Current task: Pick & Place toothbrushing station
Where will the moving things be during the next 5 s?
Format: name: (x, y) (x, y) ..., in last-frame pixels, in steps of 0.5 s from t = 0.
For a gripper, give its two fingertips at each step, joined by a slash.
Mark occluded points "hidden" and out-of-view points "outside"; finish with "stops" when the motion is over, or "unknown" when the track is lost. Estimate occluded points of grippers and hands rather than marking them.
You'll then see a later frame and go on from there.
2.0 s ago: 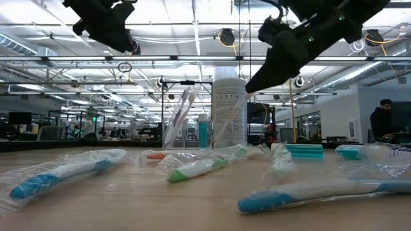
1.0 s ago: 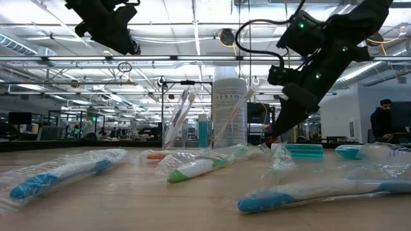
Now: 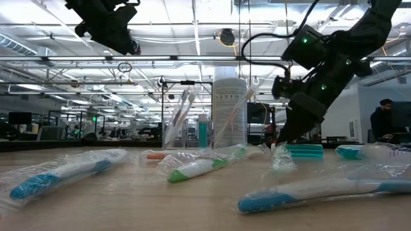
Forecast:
small teal mouthwash bottle: (297, 151) (300, 151) (301, 151) (279, 134) (252, 81) (246, 53) (249, 52) (247, 50) (240, 43) (236, 39) (236, 39)
robot's left gripper: (127, 53)/(134, 53) (127, 53)/(134, 53) (127, 53)/(134, 53) (127, 53)/(134, 53) (137, 60)/(144, 59) (223, 58)/(225, 55) (234, 71)/(239, 65) (240, 55)/(247, 42) (240, 52)/(248, 39) (241, 48)/(247, 39) (241, 47)/(246, 40)
robot's right gripper: (277, 144)/(279, 145) (277, 154)/(279, 153) (278, 154)/(279, 154) (253, 131)/(254, 132) (226, 47)/(225, 52) (235, 26)/(231, 32) (235, 27)/(231, 33) (235, 25)/(231, 31) (227, 9)/(223, 16) (225, 12)/(222, 18) (225, 13)/(222, 18)

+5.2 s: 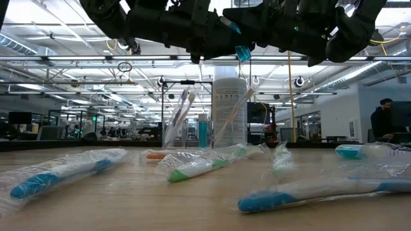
small teal mouthwash bottle: (236, 39) (231, 55) (227, 66) (226, 69) (227, 68) (228, 66) (228, 65) (226, 63) (214, 62) (197, 86) (195, 105)
robot's left gripper: (241, 47)/(246, 41) (239, 57)/(244, 50) (228, 78)/(234, 76) (229, 78)/(234, 75) (230, 73)/(236, 69) (231, 72)/(237, 68) (231, 73)/(237, 68) (206, 76)/(214, 74) (167, 29)/(172, 19) (166, 35)/(170, 25) (166, 34)/(170, 24)
robot's right gripper: (225, 13)/(222, 18) (225, 14)/(220, 23) (226, 39)/(223, 48) (225, 44)/(223, 52) (225, 46)/(224, 52) (224, 44)/(224, 48) (224, 45)/(224, 48) (224, 46)/(224, 50) (210, 45)/(212, 48) (190, 77)/(195, 78) (195, 91)/(200, 93)

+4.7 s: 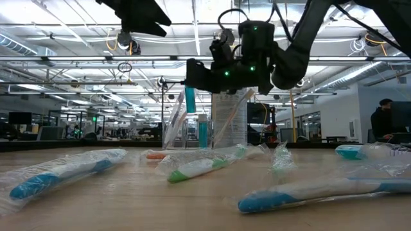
small teal mouthwash bottle: (190, 96) (195, 108) (196, 116) (196, 122) (195, 128) (194, 132) stops
robot's right gripper: (191, 83)/(195, 84) (196, 94)/(201, 95) (196, 99)/(202, 100) (196, 99)/(205, 101) (202, 92)/(208, 92) (239, 102)/(244, 104) (248, 125)/(255, 128) (248, 120)/(257, 127) (232, 139)/(241, 146) (230, 148)/(238, 153) (234, 137)/(238, 141)

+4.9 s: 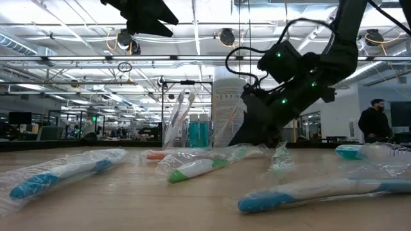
wrapped green toothbrush: (220, 150) (220, 150) (220, 150) (220, 150) (218, 149) (205, 102) (222, 85) (225, 94) (227, 102) (229, 108) (229, 109)
robot's right gripper: (231, 144)/(237, 148) (245, 135)/(244, 135) (246, 145)/(246, 142) (252, 151)/(252, 148) (249, 147)/(249, 146) (245, 93)/(245, 93) (247, 61)/(247, 61) (252, 62)/(252, 62) (251, 77)/(251, 77) (249, 80)/(246, 77) (247, 77)/(243, 70)

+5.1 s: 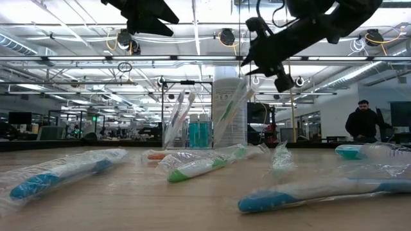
robot's right gripper: (248, 73)/(244, 66) (240, 58)/(242, 54) (232, 59)/(232, 59) (256, 102)/(256, 101) (250, 101)/(250, 101) (242, 95)/(242, 95) (241, 63)/(241, 63) (233, 80)/(233, 80) (222, 85)/(222, 85) (232, 84)/(232, 84) (234, 65)/(234, 65)

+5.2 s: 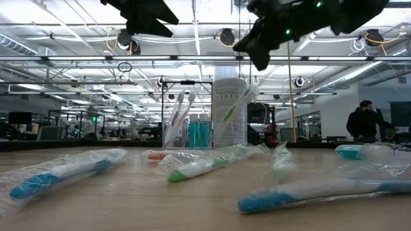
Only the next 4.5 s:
wrapped orange toothbrush: (196, 155) (196, 155) (196, 155) (196, 155) (196, 155) (196, 155) (195, 149) (186, 119) (176, 90) (171, 72)
robot's left gripper: (172, 35)/(178, 23) (176, 30)/(177, 9) (206, 59)/(210, 41) (217, 113)/(223, 108) (226, 140)/(237, 138) (223, 148)/(238, 146) (226, 151)/(234, 150) (228, 146)/(228, 146) (208, 85)/(208, 84) (185, 56)/(185, 56)
robot's right gripper: (237, 49)/(237, 49) (238, 27)/(238, 27) (238, 28)/(238, 28) (238, 28)/(238, 28) (238, 29)/(238, 29) (238, 29)/(238, 29) (238, 29)/(238, 29) (238, 29)/(238, 29) (242, 36)/(242, 36) (248, 40)/(248, 40)

